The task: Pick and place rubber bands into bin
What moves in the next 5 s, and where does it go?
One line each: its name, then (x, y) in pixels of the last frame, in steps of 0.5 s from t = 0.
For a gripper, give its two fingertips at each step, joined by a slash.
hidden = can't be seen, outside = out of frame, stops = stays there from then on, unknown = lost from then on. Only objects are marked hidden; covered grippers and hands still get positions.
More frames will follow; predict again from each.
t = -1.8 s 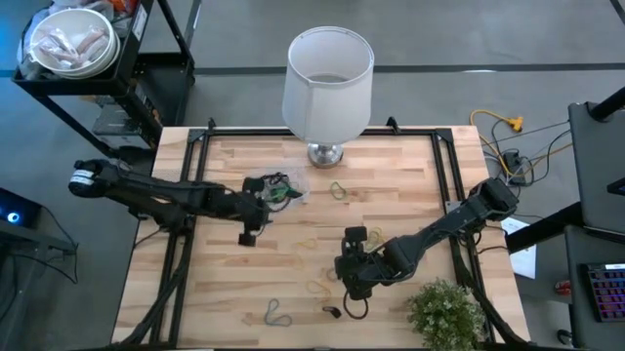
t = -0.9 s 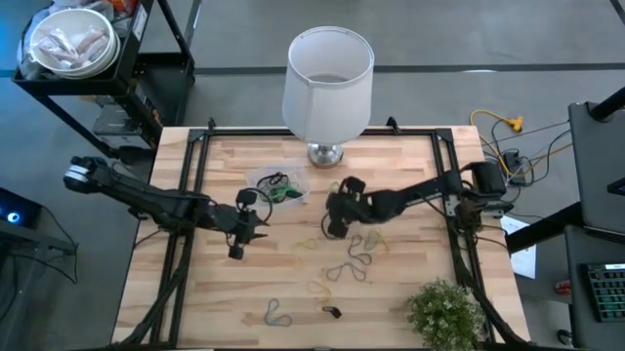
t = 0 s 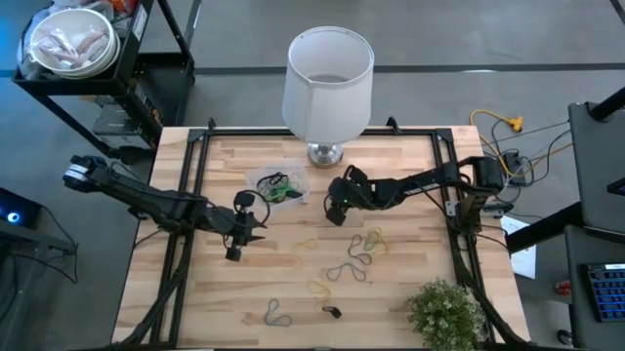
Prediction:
green rubber band: hidden hidden hidden hidden hidden hidden hidden (323, 214) (305, 212) (282, 190) (277, 181)
robot's right gripper: (330, 198)/(334, 191) (331, 194)/(335, 189) (332, 193)/(337, 188) (333, 197)/(337, 192) (336, 199)/(338, 196) (336, 201)/(336, 201) (330, 212)/(330, 212) (322, 219)/(322, 219) (301, 219)/(301, 219) (279, 190)/(279, 189) (282, 180)/(282, 180)

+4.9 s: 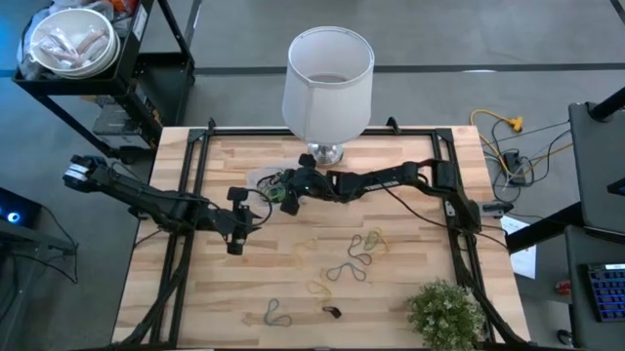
robot's left gripper: (262, 218)/(261, 225) (262, 218)/(262, 225) (262, 218)/(262, 226) (263, 219)/(262, 226) (264, 219)/(264, 226) (264, 219)/(264, 226) (264, 219)/(264, 226) (266, 255)/(264, 263) (272, 300)/(268, 306) (271, 308)/(266, 315) (269, 315)/(264, 321)
robot's right gripper: (281, 181)/(281, 181) (283, 181)/(284, 180) (282, 186)/(285, 179) (294, 208)/(295, 200) (334, 241)/(334, 234) (351, 252)/(351, 246) (350, 259)/(351, 254) stops

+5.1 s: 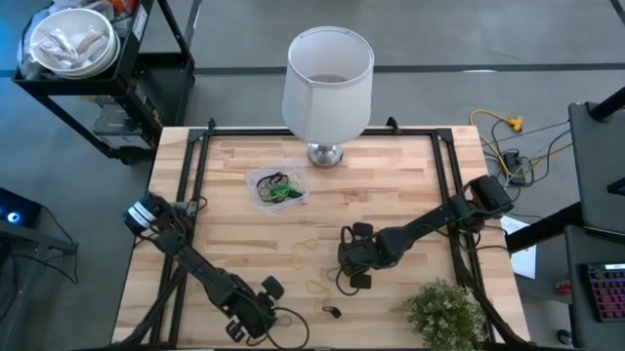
blue-grey rubber band: (276, 313) (276, 313) (277, 309) (280, 286) (280, 246) (271, 195) (273, 183) (278, 183) (278, 185) (276, 189) (273, 190)
robot's left gripper: (269, 315)/(264, 321) (270, 317)/(265, 323) (267, 317)/(267, 317) (278, 283)/(278, 283) (279, 242)/(279, 242) (265, 186)/(265, 186) (270, 179)/(270, 179) (270, 173)/(270, 173) (272, 177)/(272, 177) (274, 182)/(274, 182) (274, 181)/(274, 181)

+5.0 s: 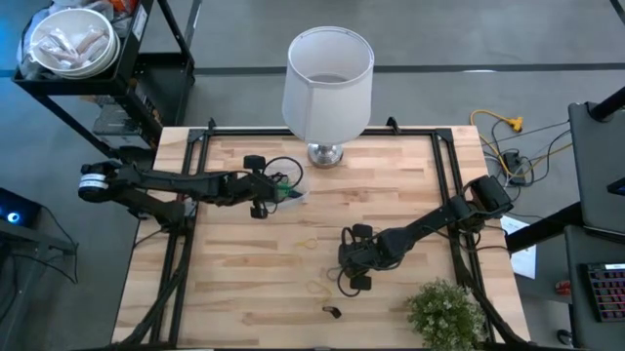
robot's left gripper: (274, 181)/(274, 181) (273, 180)/(273, 180) (273, 177)/(273, 182) (272, 178)/(274, 182) (270, 180)/(271, 184) (272, 197)/(273, 202) (251, 266)/(249, 271) (261, 281)/(258, 285) (277, 275)/(276, 279) (281, 271)/(280, 274) (284, 269)/(283, 272)
robot's right gripper: (349, 261)/(349, 258) (349, 261)/(349, 258) (349, 261)/(349, 258) (351, 260)/(351, 257) (353, 257)/(353, 254) (354, 256)/(354, 253) (354, 258)/(355, 257) (342, 256)/(342, 256) (316, 229)/(316, 229) (292, 195)/(292, 195) (288, 171)/(288, 171)

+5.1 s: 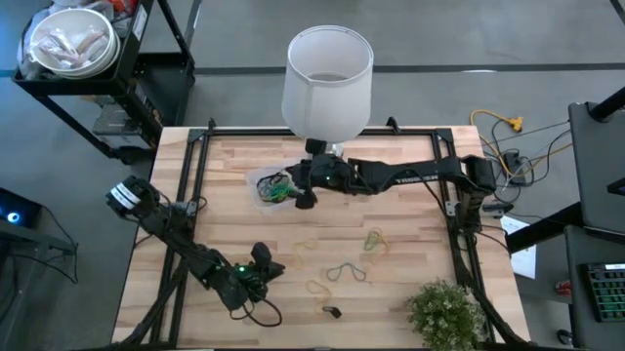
robot's left gripper: (284, 268)/(283, 272) (285, 268)/(283, 272) (285, 268)/(283, 272) (285, 268)/(283, 272) (284, 268)/(283, 272) (284, 268)/(283, 272) (287, 270)/(286, 274) (297, 262)/(295, 266) (296, 264)/(294, 268) (302, 262)/(300, 267) (294, 261)/(293, 265)
robot's right gripper: (288, 168)/(288, 168) (286, 168)/(286, 167) (288, 161)/(288, 161) (287, 170)/(287, 170) (288, 173)/(288, 173) (284, 179)/(287, 173) (289, 200)/(289, 193) (320, 223)/(320, 217) (330, 255)/(330, 249) (333, 264)/(332, 260) (333, 264)/(333, 260)

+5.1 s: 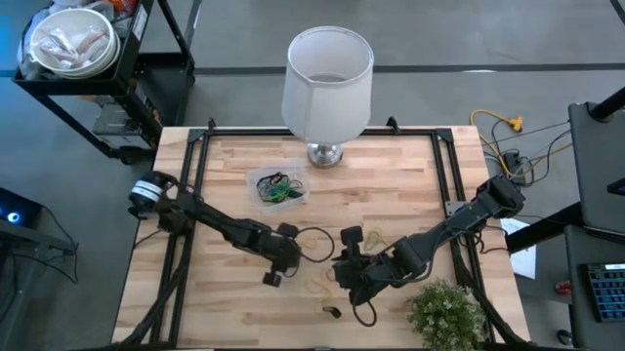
yellow rubber band: (304, 253) (304, 253) (300, 244) (297, 233) (293, 212) (284, 189) stops
robot's left gripper: (292, 261)/(290, 265) (284, 261)/(284, 261) (285, 244)/(285, 244) (285, 230)/(285, 230) (281, 209)/(281, 209) (270, 183)/(270, 183) (267, 178)/(267, 178) (269, 179)/(269, 179) (274, 185)/(275, 190) (281, 225)/(280, 230) (276, 245)/(275, 250)
robot's right gripper: (333, 264)/(333, 260) (333, 264)/(332, 260) (333, 264)/(332, 260) (333, 264)/(332, 261) (333, 264)/(332, 261) (333, 264)/(332, 261) (333, 264)/(332, 261) (332, 264)/(332, 261) (334, 266)/(333, 262) (342, 271)/(342, 268) (343, 264)/(343, 259)

